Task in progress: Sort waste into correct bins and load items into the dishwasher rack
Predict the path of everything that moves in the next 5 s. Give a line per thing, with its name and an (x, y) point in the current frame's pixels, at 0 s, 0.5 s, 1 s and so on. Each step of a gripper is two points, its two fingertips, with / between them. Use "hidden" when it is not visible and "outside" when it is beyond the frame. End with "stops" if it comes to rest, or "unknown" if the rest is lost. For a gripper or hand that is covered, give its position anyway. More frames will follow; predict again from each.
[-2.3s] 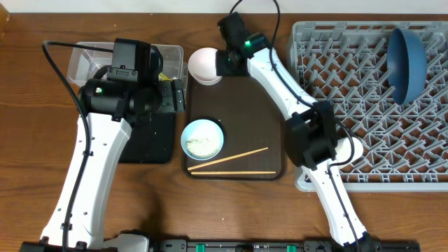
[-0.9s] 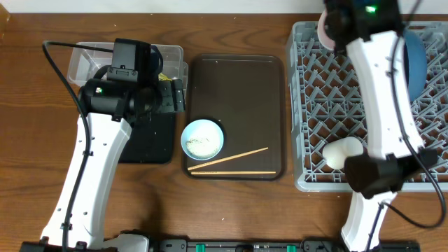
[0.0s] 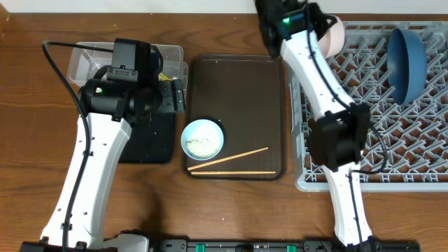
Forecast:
pink bowl: (330, 36) (331, 43) (334, 44) (323, 47) stops
robot's left gripper: (149, 99)/(182, 96) (149, 99)/(182, 96) (149, 99)/(182, 96) (149, 99)/(182, 96) (149, 99)/(182, 96) (149, 99)/(182, 96) (149, 99)/(185, 95) (175, 109)/(208, 109) (203, 129)/(229, 131) (221, 138)/(238, 142) (221, 137)/(231, 139)
robot's right gripper: (334, 22)/(334, 22) (340, 25)/(340, 25) (337, 27)/(337, 27) (318, 43)/(331, 24) (306, 45)/(323, 23) (288, 31)/(330, 11) (262, 67)/(297, 56) (263, 69)/(296, 65) (299, 51)/(337, 52) (303, 54)/(342, 54) (304, 55)/(342, 56)

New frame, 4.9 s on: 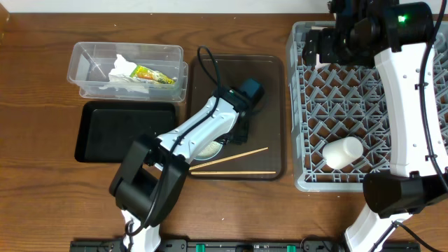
light blue bowl: (202, 139) (202, 140) (186, 132) (163, 123) (143, 121) (134, 119) (132, 115) (131, 111) (136, 109) (165, 109) (210, 121)
leftover rice: (202, 146) (202, 146) (185, 137) (158, 129) (137, 136) (130, 142) (128, 143) stops
robot's left gripper: (221, 136)/(232, 138) (222, 144)/(223, 144) (207, 128)/(208, 128) (171, 120)/(171, 120) (147, 114)/(147, 114) (128, 106)/(128, 106) (127, 103)/(126, 103) (123, 99)/(123, 99) (126, 96)/(126, 95) (173, 93)/(173, 92) (236, 121)/(237, 122)

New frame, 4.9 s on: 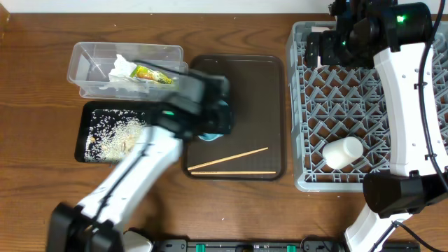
light blue bowl: (210, 120) (212, 121) (214, 121) (216, 122) (218, 124) (220, 125) (252, 109) (329, 68) (349, 78) (338, 89) (327, 100)
robot's left gripper: (230, 117)/(231, 118) (233, 126)/(238, 128) (205, 105)/(228, 108) (135, 109)/(162, 102) (131, 111)/(164, 103) stops
robot's right gripper: (306, 57)/(345, 58) (306, 58)/(346, 58) (290, 61)/(327, 60) (225, 104)/(249, 99) (231, 120)/(247, 118) (238, 121)/(239, 121) (259, 109)/(259, 109) (358, 74)/(358, 74) (364, 75)/(364, 75) (347, 80)/(347, 80) (326, 87)/(332, 82)

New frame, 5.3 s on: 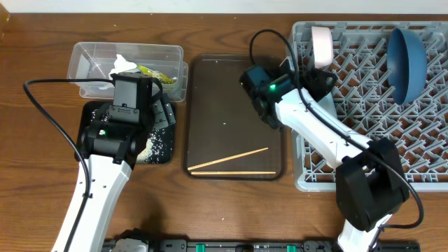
wooden chopstick: (228, 159) (228, 159) (228, 159) (228, 159) (228, 158) (227, 145) (239, 128) (271, 108) (309, 85) (347, 62) (336, 80)
robot's right gripper: (314, 95)/(333, 78) (296, 86)/(326, 71) (240, 106)/(271, 83) (242, 148)/(256, 130) (239, 161)/(246, 148) (239, 152)/(242, 146) (252, 144)/(252, 144) (284, 94)/(284, 94) (355, 74)/(355, 74) (347, 82)/(347, 82) (337, 81)/(358, 80)

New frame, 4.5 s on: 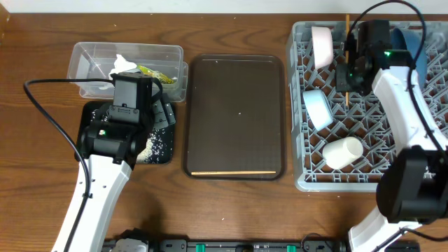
wooden chopstick: (347, 62) (336, 80) (331, 87) (331, 87) (331, 87) (331, 87) (331, 87) (331, 87) hidden (331, 87) (331, 87)
wooden chopstick: (233, 173) (233, 173) (233, 173) (233, 173) (233, 173) (233, 171) (235, 166) (245, 132) (312, 62) (330, 62) (339, 71)
robot's right gripper: (347, 82)/(347, 82) (337, 81)/(358, 80) (305, 78)/(325, 72) (250, 143)/(261, 126) (246, 173)/(254, 156) (249, 178)/(257, 162) (254, 169)/(257, 165) (251, 151)/(251, 151) (320, 76)/(320, 76) (346, 79)/(346, 79) (343, 78)/(356, 76)

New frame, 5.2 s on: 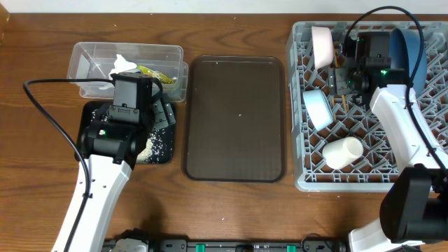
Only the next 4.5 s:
robot's left gripper: (131, 112)/(164, 104) (131, 112)/(164, 104) (131, 112)/(164, 104) (131, 112)/(164, 103) (131, 112)/(164, 104) (131, 112)/(164, 104) (131, 112)/(164, 104) (131, 112)/(164, 104) (127, 115)/(159, 107) (120, 146)/(149, 138)
robot's right gripper: (333, 79)/(366, 74) (337, 73)/(380, 68) (335, 110)/(377, 105) (335, 82)/(379, 76) (327, 138)/(366, 135) (325, 143)/(363, 142) stops

